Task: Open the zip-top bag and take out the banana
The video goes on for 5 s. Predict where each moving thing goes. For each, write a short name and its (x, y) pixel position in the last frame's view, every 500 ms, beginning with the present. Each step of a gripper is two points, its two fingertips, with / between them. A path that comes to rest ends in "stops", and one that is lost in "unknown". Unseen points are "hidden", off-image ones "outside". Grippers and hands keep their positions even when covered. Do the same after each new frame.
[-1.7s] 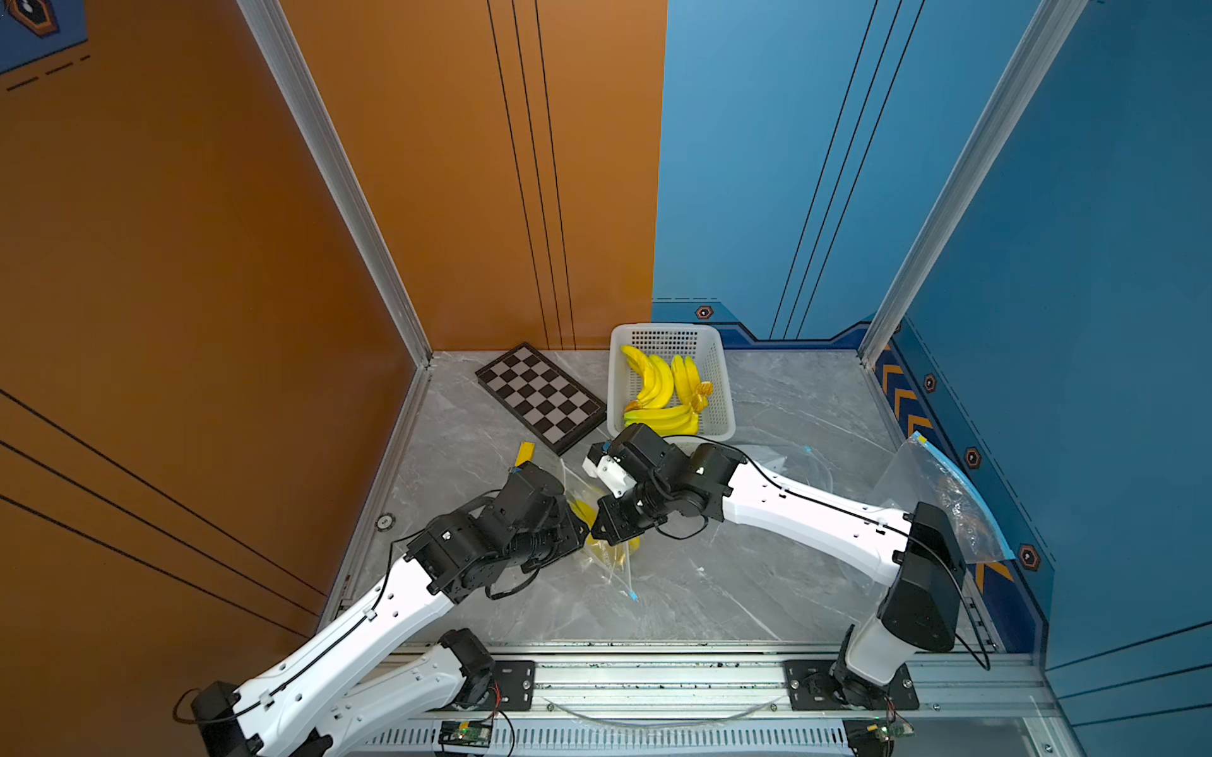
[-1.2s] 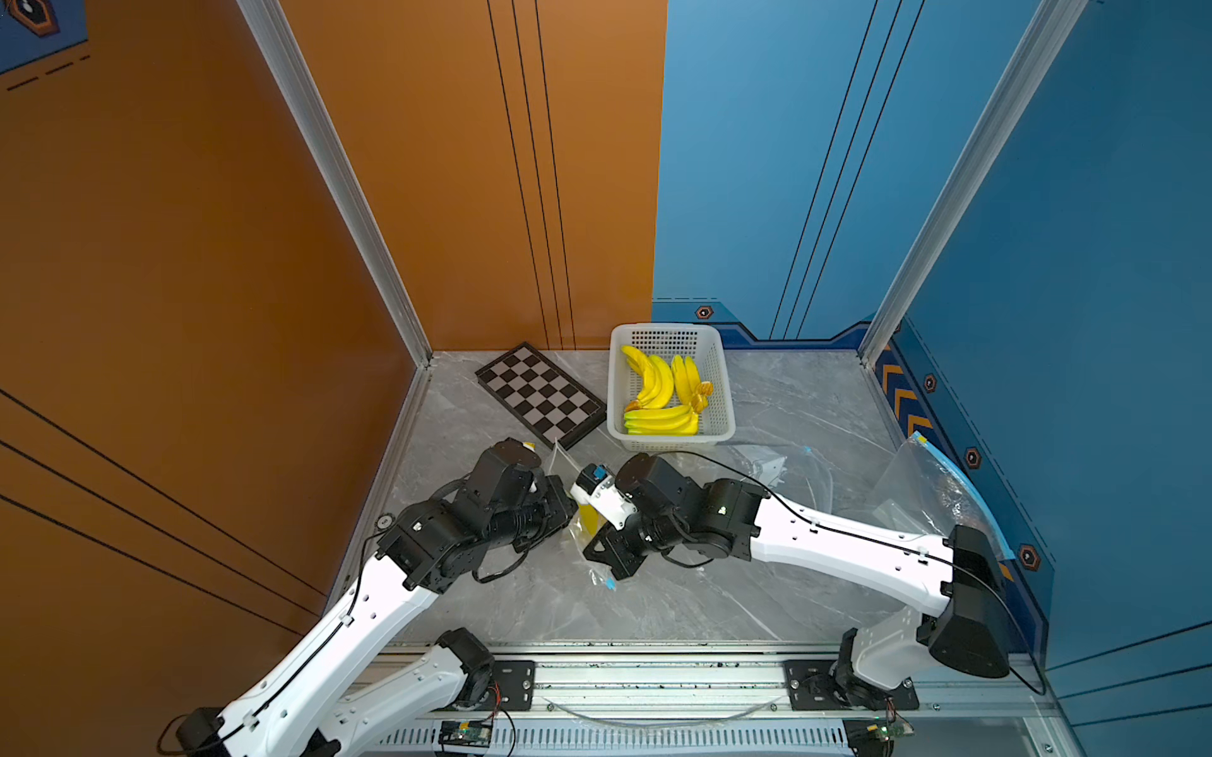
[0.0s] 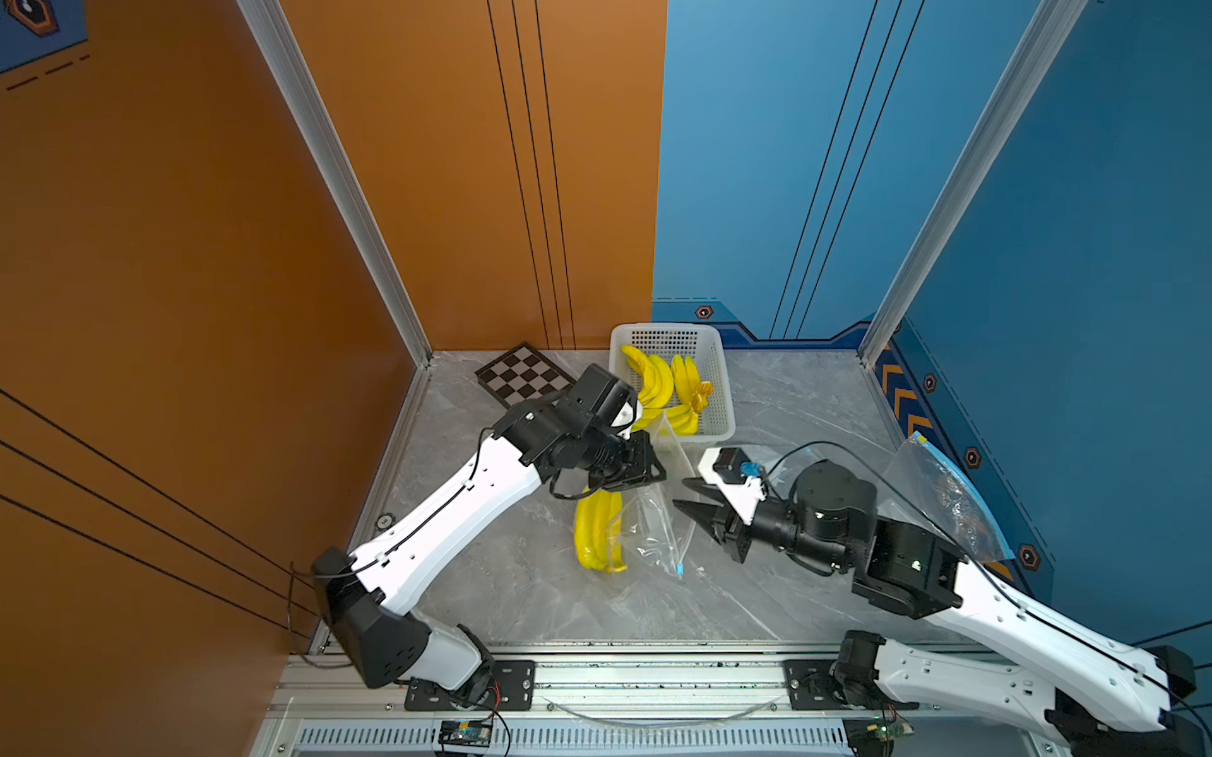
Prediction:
yellow banana bunch: (598, 530) (611, 533) (623, 526) stops
clear zip-top bag: (642, 507) (672, 511) (683, 509) (682, 509) (682, 509) (681, 509) (677, 505) (689, 502) (688, 507) stops
robot's left gripper: (652, 480)/(666, 476) (598, 487)/(649, 476) (566, 569)/(620, 557) (553, 588)/(604, 569) (552, 589)/(600, 566) (549, 592)/(596, 567) (546, 594)/(592, 567) (558, 597)/(601, 571) (563, 544)/(591, 510) (596, 508)/(621, 480) (617, 490)/(618, 489)
robot's right gripper: (674, 502)/(683, 484) (708, 456)/(745, 442) (732, 491)/(756, 498) (733, 507)/(754, 512) (723, 506)/(742, 509) (730, 483)/(754, 487) (707, 486)/(720, 486) (724, 466)/(726, 467) (726, 483)/(727, 483) (723, 490)/(724, 490) (721, 494)/(721, 495)

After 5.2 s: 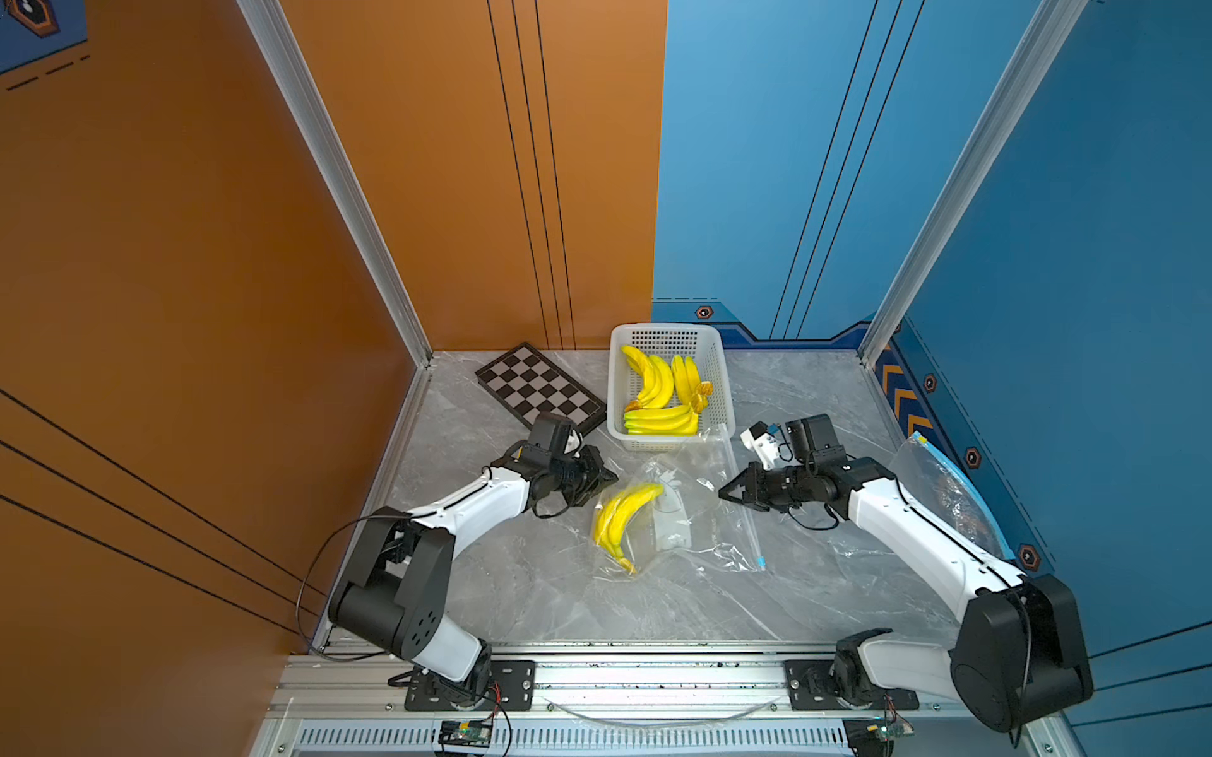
yellow banana bunch: (619, 520) (621, 513) (626, 510) (635, 526) (641, 545) (645, 564) (648, 564) (647, 564) (646, 565) (642, 568) (634, 575)
clear zip-top bag: (678, 513) (669, 509) (662, 506) (665, 515) (663, 535) (662, 566) (669, 566) (668, 567) (663, 569) (658, 575) (649, 587)
robot's left gripper: (616, 477)/(617, 476) (641, 428)/(642, 427) (601, 452)/(603, 451) (579, 478)/(580, 477) (584, 526)/(585, 525) (609, 533)/(610, 532) (609, 538)/(610, 538) stops
robot's right gripper: (720, 495)/(721, 495) (704, 487)/(705, 487) (713, 488)/(713, 488) (706, 483)/(707, 483) (692, 519)/(692, 519) (679, 537)/(703, 534) (773, 540)/(775, 540) (747, 562)/(747, 562) (707, 563)/(719, 569) (683, 583)/(702, 574) (675, 611)/(690, 587)

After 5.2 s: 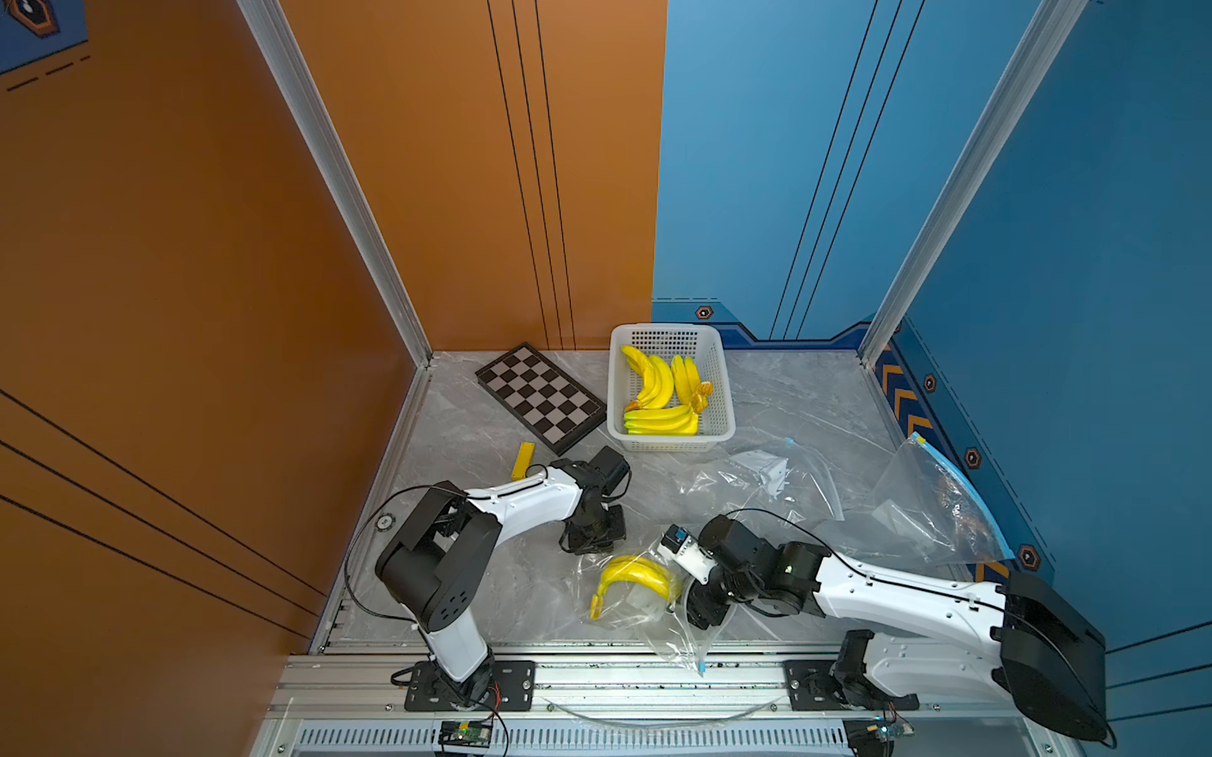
yellow banana bunch: (631, 577) (647, 556) (663, 536) (680, 515) (677, 428) (648, 383) (639, 389) (649, 396) stops
clear zip-top bag: (646, 592) (639, 574) (632, 556) (625, 537) (578, 546) (558, 549) stops
robot's left gripper: (610, 550)/(611, 550) (608, 551)/(609, 550) (588, 543)/(589, 543) (548, 516)/(549, 515) (472, 533)/(478, 529) (452, 519)/(497, 485) (472, 527)/(518, 498) (468, 534)/(516, 509) (462, 503)/(512, 490) (470, 486)/(519, 479) (485, 469)/(531, 470)
robot's right gripper: (670, 610)/(685, 584) (654, 589)/(664, 570) (681, 572)/(688, 559) (722, 533)/(732, 522) (750, 478)/(763, 472) (653, 389)/(664, 386) (640, 396)/(679, 389) (681, 357)/(726, 353) (795, 456)/(843, 466) stops

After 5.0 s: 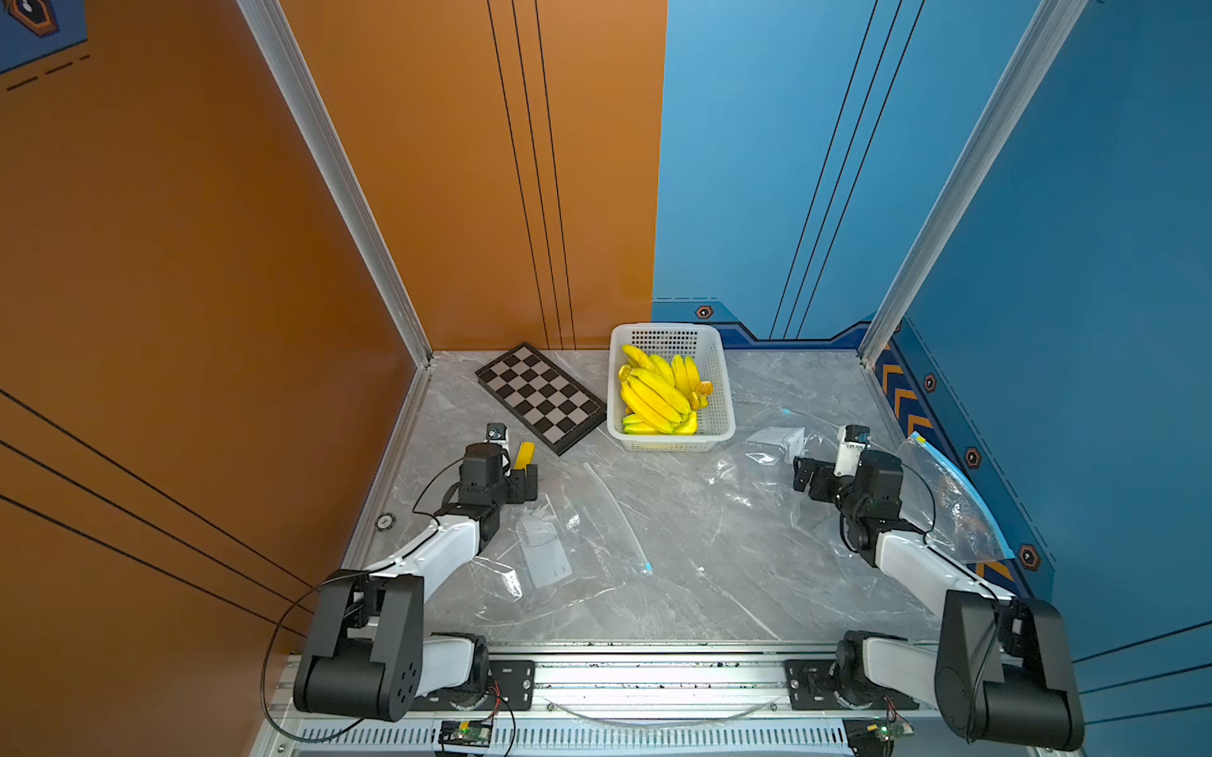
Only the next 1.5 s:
robot's right gripper: (796, 460)/(841, 467) (791, 457)/(834, 462) (777, 454)/(820, 455) (777, 466)/(820, 466)

